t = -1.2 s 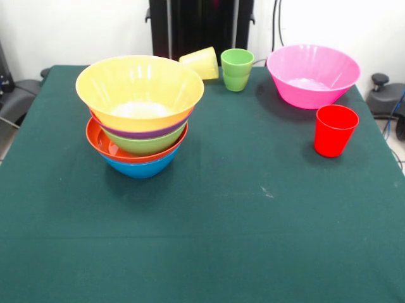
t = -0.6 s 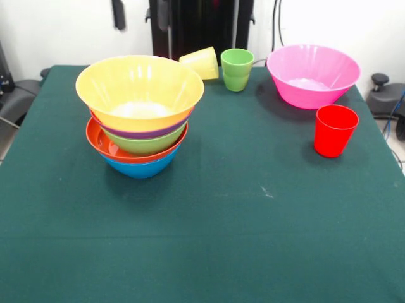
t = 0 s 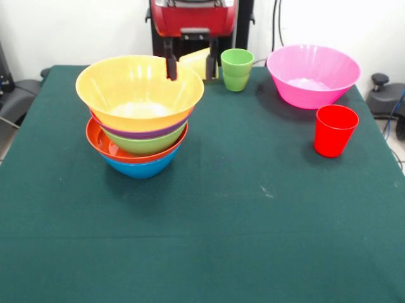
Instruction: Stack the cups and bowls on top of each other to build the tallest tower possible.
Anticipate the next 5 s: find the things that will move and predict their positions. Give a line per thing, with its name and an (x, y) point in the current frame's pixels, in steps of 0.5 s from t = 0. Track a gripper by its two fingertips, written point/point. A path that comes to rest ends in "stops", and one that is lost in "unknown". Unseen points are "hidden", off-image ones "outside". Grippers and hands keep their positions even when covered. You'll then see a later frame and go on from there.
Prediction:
large yellow bowl: (140, 93) (140, 93) (140, 93) (140, 93) (140, 93) (142, 94) (142, 97) (137, 98) (137, 98) (135, 98) (132, 98)
gripper: (208, 78)/(179, 78) (232, 89)/(205, 88) (235, 93)/(209, 92) (228, 97)/(202, 96) (231, 100)/(205, 98) (237, 100)/(213, 98) (250, 99)/(227, 97) (258, 99)/(235, 97) (250, 100)/(227, 97) (247, 102)/(224, 99) (224, 128)/(200, 124)

